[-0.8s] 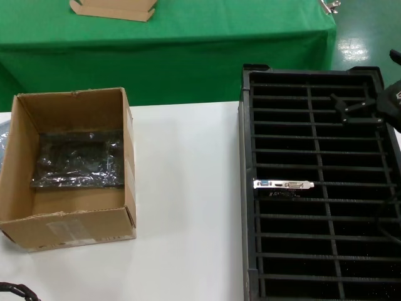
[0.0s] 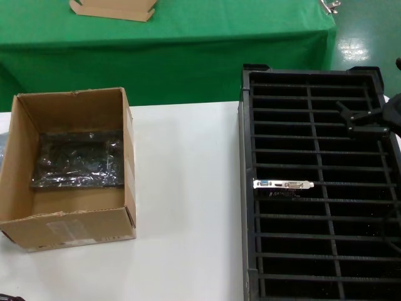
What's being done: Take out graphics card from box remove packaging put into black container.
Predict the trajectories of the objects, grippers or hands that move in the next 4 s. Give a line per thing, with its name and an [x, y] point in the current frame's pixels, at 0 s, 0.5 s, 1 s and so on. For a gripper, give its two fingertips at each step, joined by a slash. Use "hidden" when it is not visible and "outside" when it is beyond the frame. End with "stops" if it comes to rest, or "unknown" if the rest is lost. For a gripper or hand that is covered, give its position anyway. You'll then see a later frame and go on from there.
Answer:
robot's left gripper: outside outside outside outside outside outside outside outside/[15, 134] outside/[45, 155]
robot's right gripper: [340, 104]/[399, 62] [333, 108]/[391, 66] [329, 117]/[385, 74] [305, 116]/[361, 76] [288, 121]/[344, 87] [286, 141]/[340, 112] [291, 149]/[347, 124] [299, 159]/[358, 138] [309, 169]/[370, 153]

